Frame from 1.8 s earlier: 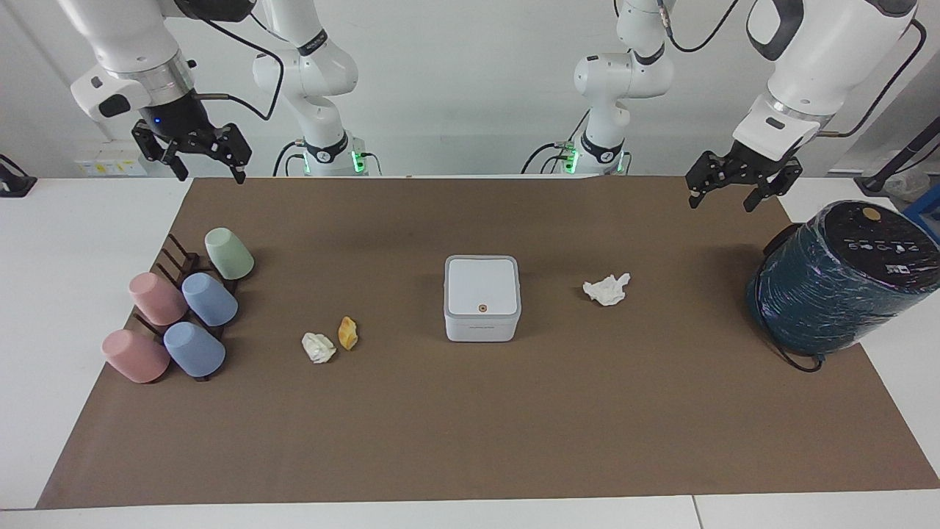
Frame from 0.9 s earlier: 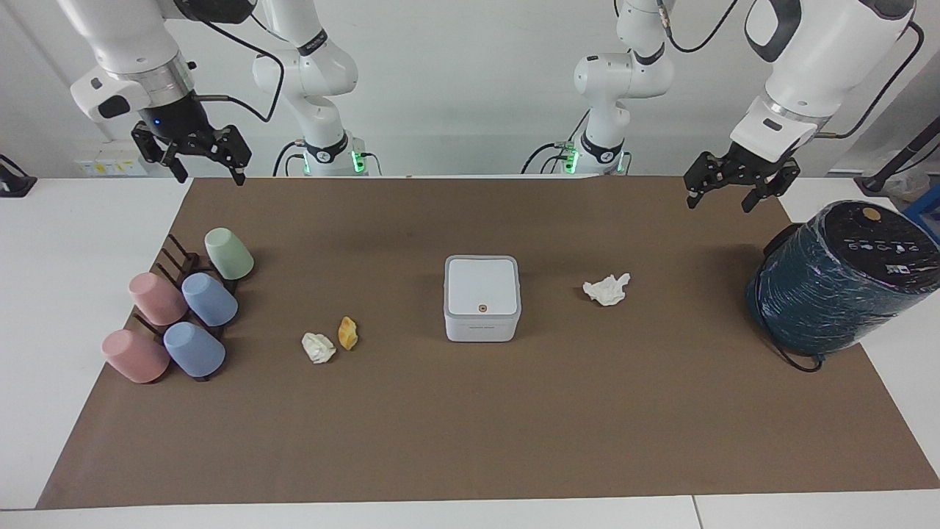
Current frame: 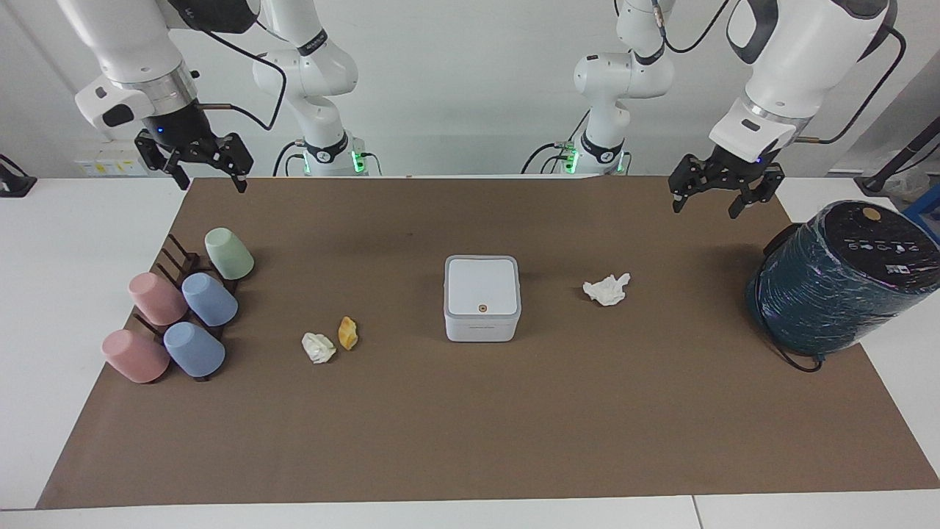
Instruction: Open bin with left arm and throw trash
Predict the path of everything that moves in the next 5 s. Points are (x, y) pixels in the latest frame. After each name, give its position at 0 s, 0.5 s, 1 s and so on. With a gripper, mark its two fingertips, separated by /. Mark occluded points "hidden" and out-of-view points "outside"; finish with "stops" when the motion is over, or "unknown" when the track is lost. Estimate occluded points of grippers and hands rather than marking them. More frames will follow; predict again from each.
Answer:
off-white crumpled paper ball: (317, 347) (317, 347) (317, 347) (317, 347) (317, 347) (320, 349) (315, 343) (309, 318) (340, 287) (425, 278) (469, 283)
robot's left gripper: (681, 208)/(734, 213) (662, 212)/(683, 215) (619, 220)/(619, 220) (541, 261)/(542, 262) (505, 282)/(506, 282) (480, 293)/(481, 293) (478, 297)/(478, 297) (484, 290)/(485, 290) (541, 268)/(542, 268) (590, 254)/(595, 254) (606, 270)/(645, 270)
robot's right gripper: (187, 186)/(241, 189) (192, 200)/(245, 201) (261, 281)/(310, 276) (302, 337)/(346, 324) (291, 353)/(330, 337) (308, 350)/(320, 344) (310, 348)/(311, 348) (294, 312)/(295, 312) (328, 274)/(330, 274) (426, 272)/(427, 272) (465, 277)/(466, 277)

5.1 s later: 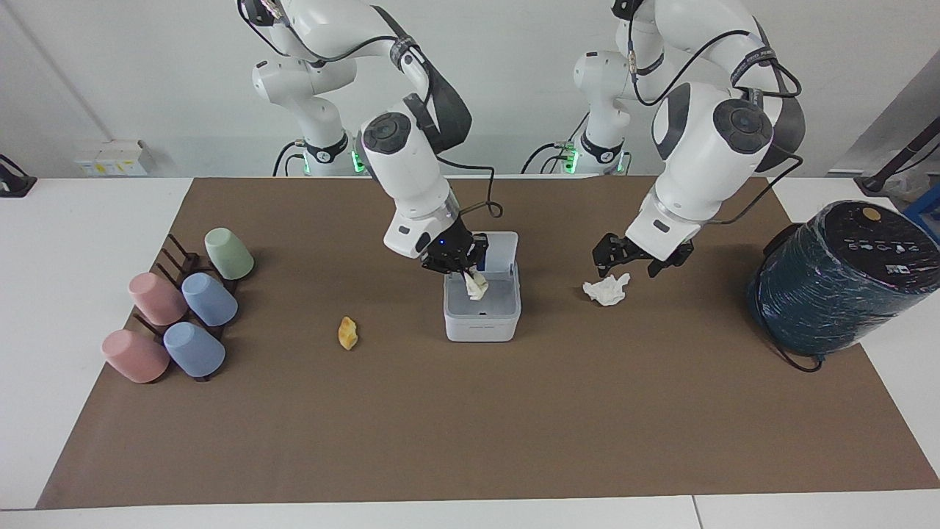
yellow scrap: (348, 334) (348, 334) (348, 334) (348, 334) (348, 334) (348, 334) (348, 334) (348, 334) (344, 336) (331, 328) (339, 312)
white crumpled tissue: (607, 289) (607, 289) (607, 289) (607, 289) (606, 289) (604, 290) (601, 292) (605, 292) (571, 287) (513, 284) (485, 289)
robot's left gripper: (605, 274)/(650, 274) (606, 285)/(648, 284) (600, 290)/(640, 289) (597, 288)/(637, 297) (594, 284)/(631, 302) (588, 286)/(622, 305) (596, 295)/(608, 302) (609, 298)/(611, 299) (579, 290)/(581, 291) (511, 286)/(513, 287) (480, 293)/(482, 294)
robot's right gripper: (468, 279)/(470, 278) (468, 283)/(479, 279) (449, 288)/(490, 275) (360, 310)/(406, 293) (329, 321)/(372, 303) (337, 326)/(376, 308) (334, 341)/(371, 322) (334, 343)/(363, 327) (346, 341)/(351, 338) (327, 331)/(331, 329) (338, 308)/(342, 307)

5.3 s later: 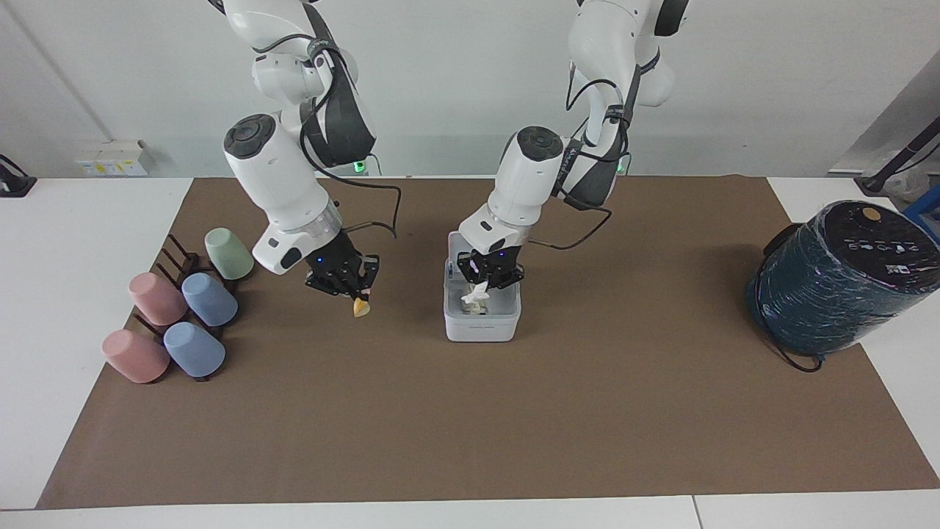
yellow scrap: (360, 304) (382, 299) (434, 291) (476, 287) (494, 287) (498, 285) (496, 292) stops
white crumpled tissue: (477, 292) (490, 302) stops
robot's left gripper: (477, 296)/(481, 296) (465, 284)/(504, 291) (531, 266)/(577, 268) (623, 256)/(670, 254) (683, 213)/(735, 215) (676, 214)/(727, 217) (684, 222)/(733, 224) (690, 225)/(740, 226) stops
robot's right gripper: (362, 302)/(366, 301) (375, 298)/(379, 297) (434, 289)/(438, 288) (488, 285)/(492, 284) (468, 288)/(501, 285) (463, 287)/(504, 283) (459, 287)/(501, 282) (451, 289)/(495, 281) (351, 283)/(401, 281) (256, 242)/(309, 244) (171, 188)/(228, 190)

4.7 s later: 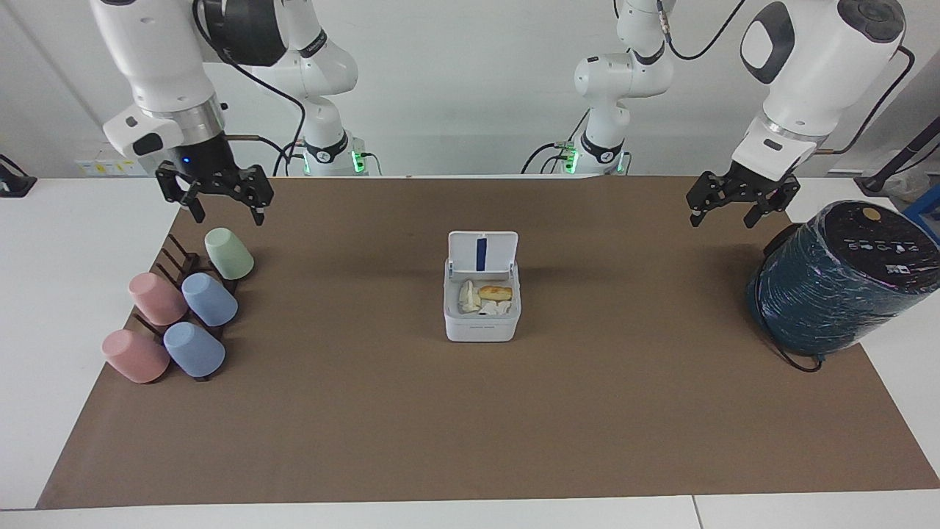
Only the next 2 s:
robot's right gripper: (205, 220)/(260, 223) (171, 185)/(227, 187) (181, 185)/(237, 186) (187, 186)/(243, 186) (190, 186)/(245, 187)

